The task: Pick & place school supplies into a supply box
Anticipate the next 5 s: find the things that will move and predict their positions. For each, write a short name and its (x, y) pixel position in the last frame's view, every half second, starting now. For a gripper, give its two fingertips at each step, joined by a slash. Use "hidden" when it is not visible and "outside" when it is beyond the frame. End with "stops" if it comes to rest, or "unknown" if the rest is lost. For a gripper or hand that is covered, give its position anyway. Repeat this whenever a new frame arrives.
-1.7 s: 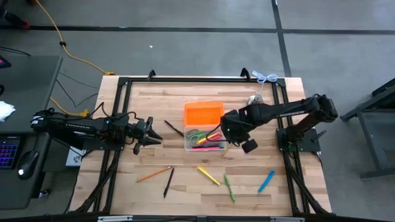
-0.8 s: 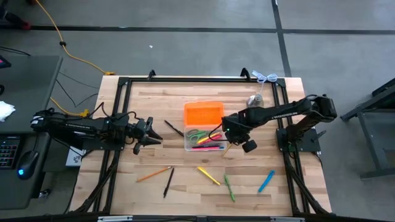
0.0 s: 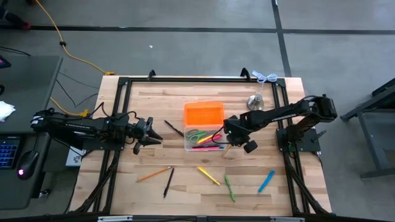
yellow wooden pencil: (231, 143) (231, 143) (231, 143) (232, 143) (233, 142) (233, 142) (234, 142) (237, 144) (237, 146) (228, 142) (217, 136)
robot's right gripper: (236, 141)/(234, 138) (234, 141)/(232, 138) (236, 138)/(234, 136) (238, 140)/(236, 137) (236, 140)/(234, 138) (236, 140)/(236, 139) (238, 139)/(238, 139) (241, 143)/(241, 143) (241, 148)/(241, 148) (229, 147)/(229, 147) (217, 140)/(217, 140)

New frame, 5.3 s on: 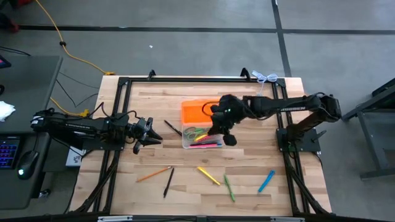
yellow wooden pencil: (209, 133) (203, 121) (212, 124) (221, 119) (231, 114) (225, 116) (209, 124) (205, 128) (203, 131) (205, 130) (207, 129)
robot's right gripper: (208, 135)/(208, 135) (206, 125)/(206, 125) (218, 129)/(218, 129) (225, 124)/(224, 124) (234, 118)/(233, 118) (226, 120)/(226, 120) (213, 128)/(213, 128) (207, 133)/(207, 133) (207, 134)/(207, 134) (210, 133)/(210, 133) (212, 131)/(212, 131)

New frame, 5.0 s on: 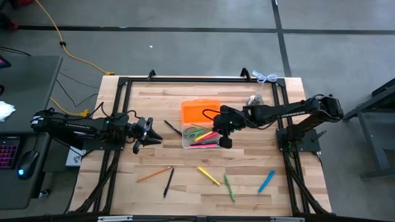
yellow wooden pencil: (207, 129) (207, 131) (207, 133) (205, 133) (204, 134) (204, 135) (203, 136) (203, 137) stops
robot's right gripper: (212, 131)/(212, 131) (212, 131)/(212, 131) (211, 136)/(211, 136) (210, 137)/(210, 137) (209, 137)/(209, 136) (210, 138)/(210, 138) (210, 140)/(210, 140) (210, 141)/(211, 141) (210, 141)/(210, 139) (208, 140)/(208, 137) (207, 129)/(207, 126)

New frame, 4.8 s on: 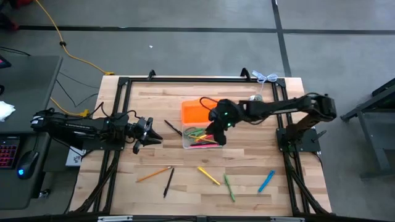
robot's left gripper: (163, 139)/(161, 143) (163, 138)/(161, 142) (163, 137)/(161, 141) (163, 132)/(161, 136) (164, 126)/(162, 129) (164, 126)/(163, 130) (164, 124)/(164, 127) (168, 124)/(168, 128) (174, 124)/(175, 128) (170, 124)/(171, 129) (172, 124)/(171, 129)
robot's right gripper: (205, 134)/(205, 132) (214, 124)/(214, 121) (226, 134)/(226, 131) (233, 147)/(232, 144) (241, 146)/(240, 143) (255, 136)/(254, 133) (254, 141)/(252, 137) (258, 141)/(256, 138) stops

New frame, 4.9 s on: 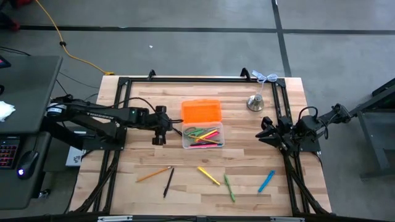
robot's left gripper: (171, 124)/(170, 129) (174, 126)/(173, 130) (175, 126)/(173, 130) (175, 125)/(173, 129) (178, 127)/(176, 131) (176, 128)/(174, 132) (176, 129)/(174, 133) (176, 129)/(174, 133) (175, 132)/(174, 135) stops
robot's right gripper: (259, 139)/(257, 137) (258, 138)/(256, 136) (258, 138)/(256, 136) (258, 138)/(256, 135) (258, 139)/(256, 136) (257, 139)/(255, 137) (254, 142)/(253, 140) (252, 143)/(251, 140) (253, 144)/(252, 141) stops

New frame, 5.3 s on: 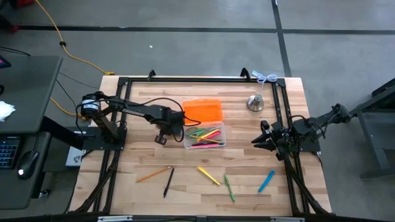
black pen: (169, 128) (159, 130) (154, 130) (162, 130) (177, 130) (182, 134) (196, 136) (200, 134) (203, 133) stops
robot's left gripper: (169, 131)/(168, 132) (156, 131)/(155, 132) (156, 131)/(155, 132) (163, 129)/(163, 131) (179, 128)/(180, 129) (184, 131)/(185, 132) (198, 133)/(199, 133) (203, 131)/(204, 131) (205, 130)/(206, 131) (207, 134)/(208, 135) (204, 132)/(204, 133)

